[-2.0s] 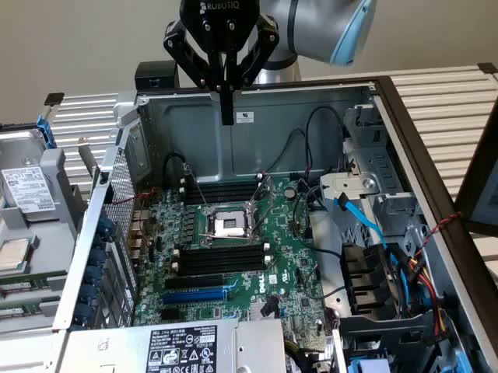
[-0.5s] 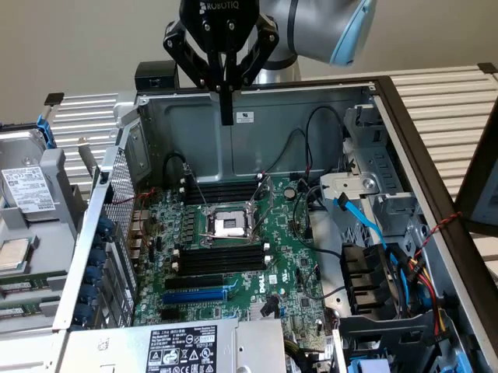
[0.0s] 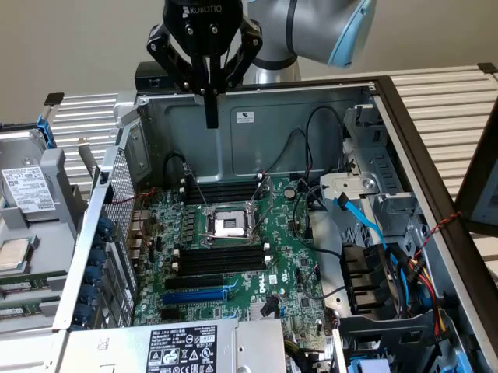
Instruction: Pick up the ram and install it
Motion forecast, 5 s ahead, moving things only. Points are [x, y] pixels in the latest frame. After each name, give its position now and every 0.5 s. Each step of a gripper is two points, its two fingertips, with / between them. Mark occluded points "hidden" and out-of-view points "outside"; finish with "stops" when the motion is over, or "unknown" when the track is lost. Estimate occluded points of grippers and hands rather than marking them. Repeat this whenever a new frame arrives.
black Robotiq gripper: [209, 128]/[216, 128] [192, 131]/[198, 131] [173, 134]/[180, 134] [155, 137]/[161, 137] [137, 140]/[143, 140] [118, 143]/[125, 143] [100, 147]/[106, 147] [82, 152]/[88, 152] [64, 159]/[71, 158] [47, 167]/[53, 165] [30, 174]/[36, 173]

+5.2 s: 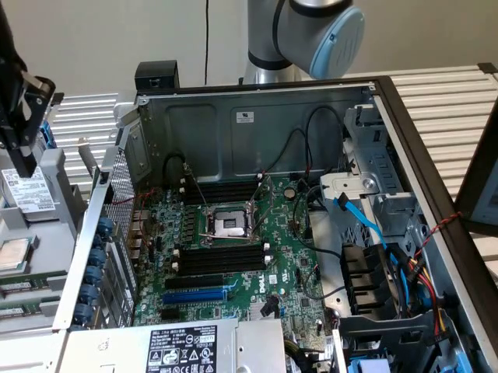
black Robotiq gripper: [23, 177]/[29, 176] [12, 186]/[16, 184] [2, 194]/[3, 193] [0, 198]/[0, 196] [0, 201]/[0, 199] [0, 204]/[0, 202] [0, 204]/[0, 202] [0, 205]/[0, 201] [0, 206]/[0, 200] [0, 208]/[2, 200] [0, 211]/[3, 201]

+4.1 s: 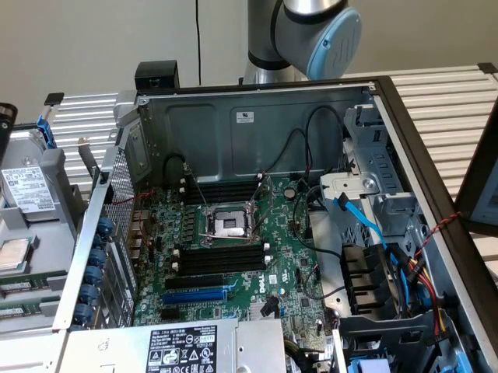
black Robotiq gripper: [0, 206]/[0, 200] [0, 209]/[2, 200] [0, 212]/[4, 201] [0, 215]/[6, 201] [0, 218]/[8, 202] [0, 221]/[10, 205] [0, 225]/[11, 208] [0, 228]/[12, 211] [0, 232]/[13, 214] [0, 236]/[14, 218] [1, 240]/[15, 221]

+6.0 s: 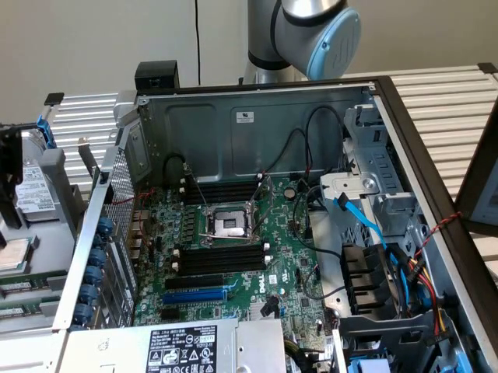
black Robotiq gripper: [2, 248]/[17, 228] [4, 252]/[18, 232] [6, 255]/[18, 235] [7, 258]/[19, 237] [8, 260]/[19, 239] [9, 265]/[19, 244] [9, 275]/[18, 253] [7, 289]/[16, 266] [11, 297]/[19, 275] [15, 300]/[21, 280] [19, 304]/[24, 286]

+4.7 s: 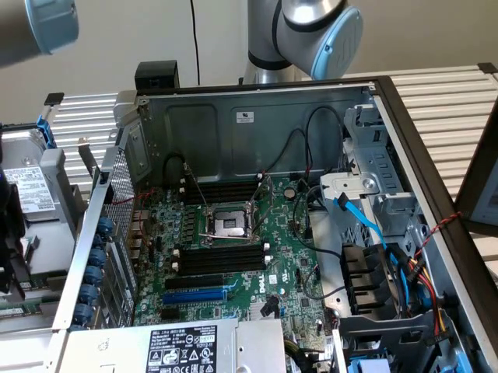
black Robotiq gripper: [16, 301]/[23, 281] [20, 306]/[25, 290] [23, 309]/[27, 295] [23, 310]/[27, 298] [23, 311]/[27, 300] [24, 312]/[27, 302] [24, 312]/[27, 304] [25, 313]/[27, 306] stops

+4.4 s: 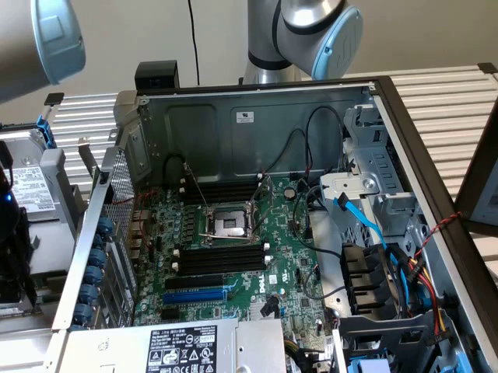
green RAM stick: [17, 311] [17, 310] [17, 310] [17, 310] [17, 309] [15, 302] [12, 293] [11, 279] [9, 264] [8, 249] [6, 234]
black Robotiq gripper: [26, 313]/[27, 309] [26, 313]/[27, 309] [26, 313]/[27, 309] [26, 313]/[27, 309] [26, 312]/[27, 309] [22, 304]/[23, 300] [17, 294]/[19, 290] [13, 279]/[14, 276] [9, 264]/[10, 260] [5, 248]/[5, 244] [1, 232]/[1, 228]

